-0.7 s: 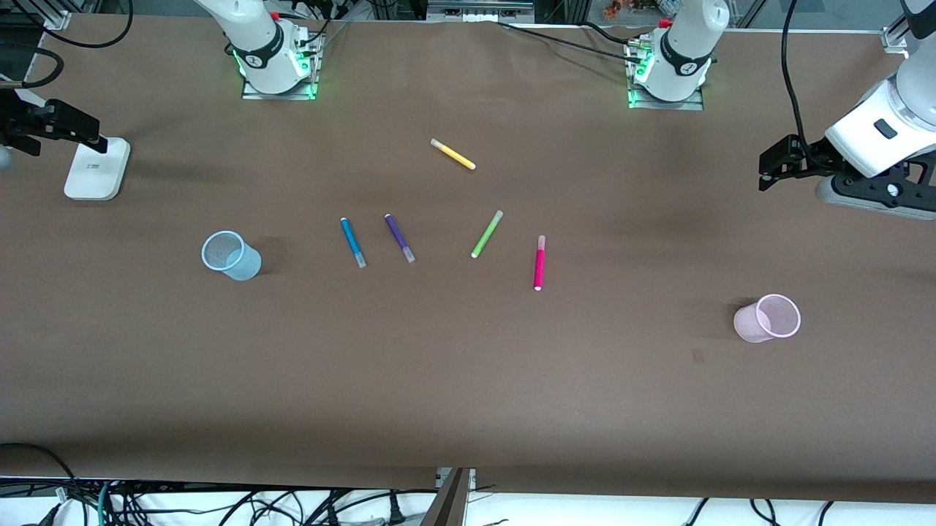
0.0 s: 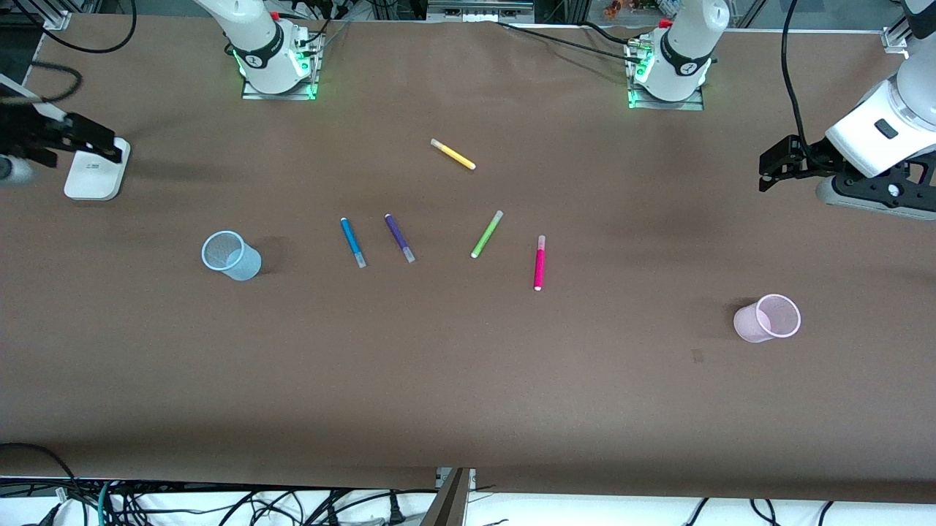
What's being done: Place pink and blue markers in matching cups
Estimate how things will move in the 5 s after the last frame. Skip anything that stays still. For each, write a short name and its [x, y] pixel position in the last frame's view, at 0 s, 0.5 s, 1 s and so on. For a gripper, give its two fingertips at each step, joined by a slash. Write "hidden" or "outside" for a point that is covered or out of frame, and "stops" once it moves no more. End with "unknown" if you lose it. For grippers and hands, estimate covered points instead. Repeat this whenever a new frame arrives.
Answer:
blue marker: [352, 243] [352, 243] [352, 243] [352, 243] hidden hidden hidden hidden [211, 245] [216, 248] [223, 251]
robot's left gripper: [762, 186]/[824, 197] [766, 188]/[827, 198] [729, 200]/[785, 214] [646, 229]/[697, 240] [575, 242]/[621, 248] [542, 254]/[583, 259] [529, 262]/[568, 267] [527, 260]/[562, 265] [522, 262]/[556, 265] [525, 263]/[554, 267] [536, 267]/[545, 267]
robot's right gripper: [59, 163]/[119, 159] [183, 236]/[234, 224] [273, 280]/[315, 264] [335, 278]/[371, 261] [341, 271]/[375, 256] [353, 268]/[363, 264] [351, 281]/[358, 277] [297, 260]/[304, 254] [239, 255]/[243, 247] [225, 258]/[225, 250] [237, 251]/[237, 244]

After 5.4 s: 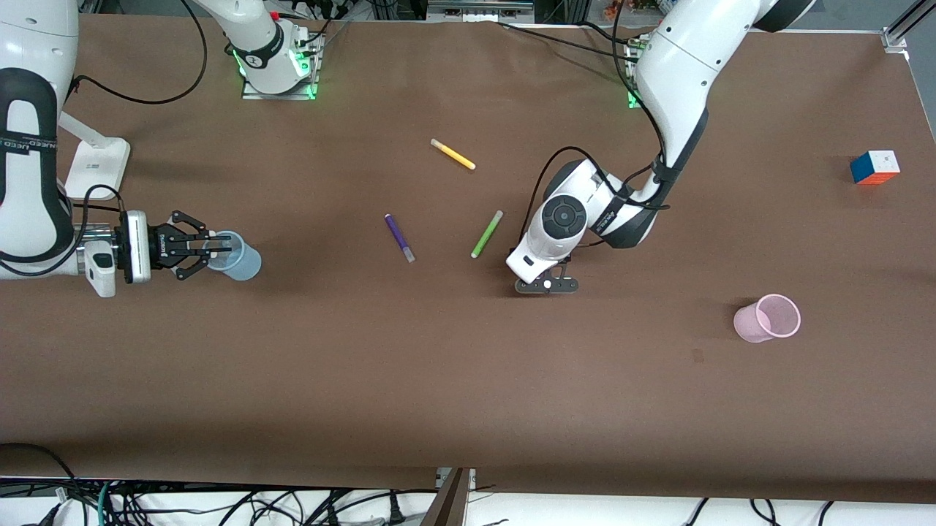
pink marker: hidden hidden [683, 274] [767, 301] [787, 320] [783, 321] [768, 317] [752, 317] stops
robot's left gripper: [530, 263]/[537, 263] [569, 259]/[577, 259] [681, 269]/[689, 273] [762, 302]/[769, 309] [772, 324]/[777, 331] [771, 323]/[776, 330] [763, 316]/[773, 332] [766, 303]/[792, 341] [777, 256]/[815, 289] [755, 202]/[807, 223] [705, 182]/[762, 197]
robot's right gripper: [230, 248]/[230, 239] [210, 278]/[213, 238] [171, 280]/[197, 249] [153, 251]/[202, 241] [79, 174]/[136, 172] [34, 132]/[97, 132] [54, 136]/[116, 137] stops

